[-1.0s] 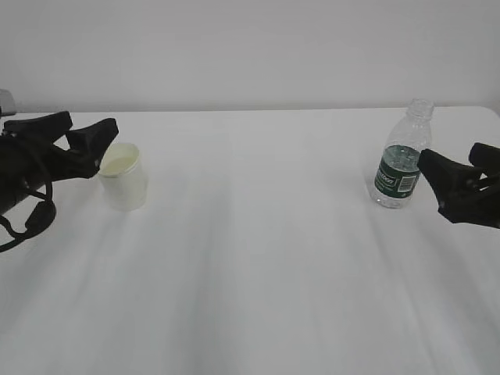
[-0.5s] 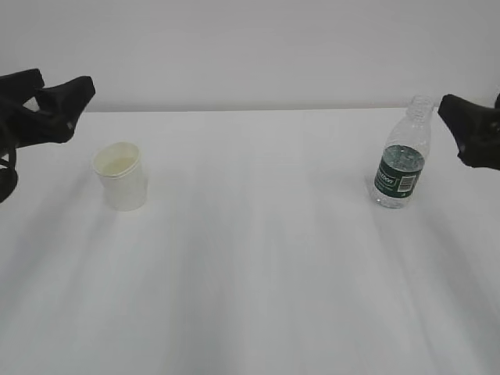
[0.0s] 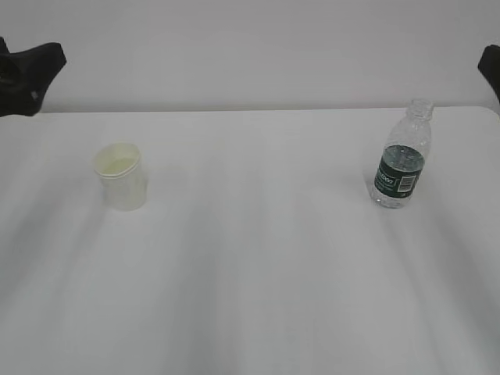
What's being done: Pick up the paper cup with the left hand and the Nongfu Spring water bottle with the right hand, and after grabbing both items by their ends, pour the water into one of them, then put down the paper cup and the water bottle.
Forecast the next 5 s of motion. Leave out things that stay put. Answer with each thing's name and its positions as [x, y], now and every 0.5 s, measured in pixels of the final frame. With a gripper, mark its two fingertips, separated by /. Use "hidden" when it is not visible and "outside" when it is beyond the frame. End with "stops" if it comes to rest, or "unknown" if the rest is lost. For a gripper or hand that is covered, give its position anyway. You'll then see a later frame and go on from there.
robot's left gripper: [9, 47]/[54, 49] outside/[11, 13] outside outside stops
robot's right gripper: [484, 61]/outside outside outside outside stops

